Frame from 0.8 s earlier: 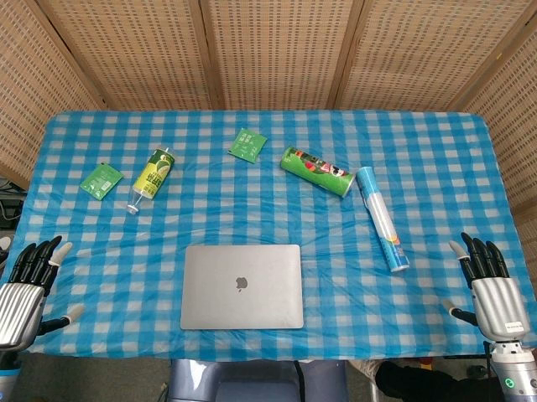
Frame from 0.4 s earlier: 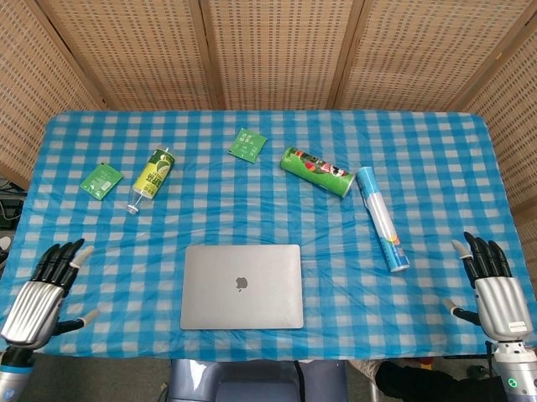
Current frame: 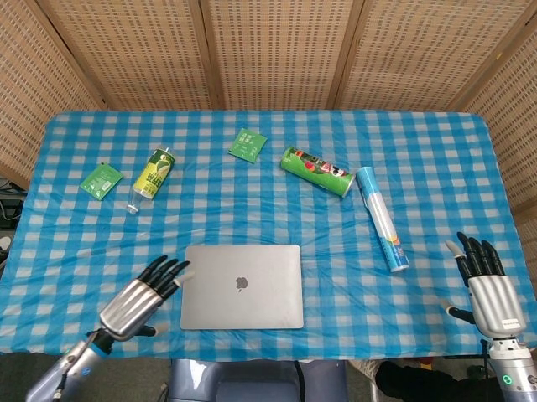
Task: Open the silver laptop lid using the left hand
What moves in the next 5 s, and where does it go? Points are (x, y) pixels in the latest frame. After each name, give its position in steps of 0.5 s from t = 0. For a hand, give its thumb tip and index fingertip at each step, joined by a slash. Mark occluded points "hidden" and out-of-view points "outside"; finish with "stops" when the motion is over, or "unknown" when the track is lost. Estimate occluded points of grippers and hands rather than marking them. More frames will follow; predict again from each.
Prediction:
silver laptop: (243, 286) (243, 286) (243, 286) (243, 286) (243, 285) (244, 282) (245, 273) (247, 265) (245, 257) (244, 249) (245, 247)
left hand: (167, 327)/(193, 273) (210, 332)/(247, 291) (234, 332)/(274, 296) (243, 333)/(282, 296) (244, 331)/(281, 295) (246, 326)/(280, 293) (246, 315)/(277, 290) (245, 302)/(277, 278) (242, 284)/(276, 255) (239, 268)/(263, 244) (240, 259)/(259, 241)
right hand: (441, 301)/(447, 241) (439, 303)/(445, 243) (440, 301)/(446, 243) (441, 301)/(446, 242) (441, 300)/(448, 241) (442, 300)/(450, 241) (442, 300)/(450, 240) (442, 300)/(450, 241) (441, 300)/(448, 241) (429, 301)/(428, 246) (393, 300)/(380, 263)

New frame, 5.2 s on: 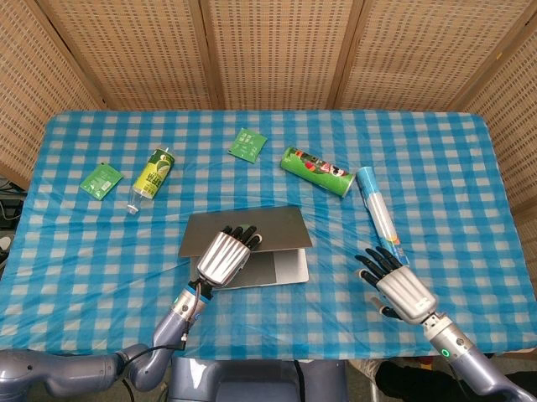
silver laptop: (246, 247) (247, 249) (249, 252) (248, 253) (248, 249) (248, 243) (248, 240) (248, 237) stops
left hand: (241, 256)/(260, 239) (242, 254)/(262, 238) (244, 254)/(263, 239) (242, 247)/(260, 231) (231, 221)/(247, 196) (213, 195)/(230, 157) (207, 190)/(223, 155) (207, 184)/(223, 154) (208, 177)/(224, 147) (206, 174)/(219, 137) (157, 166)/(157, 111)
right hand: (373, 299)/(357, 272) (334, 294)/(315, 275) (309, 294)/(293, 280) (302, 293)/(288, 282) (301, 294)/(286, 284) (300, 295)/(285, 285) (300, 295)/(285, 285) (300, 295)/(285, 285) (300, 295)/(285, 285) (301, 296)/(286, 286) (307, 281)/(287, 259)

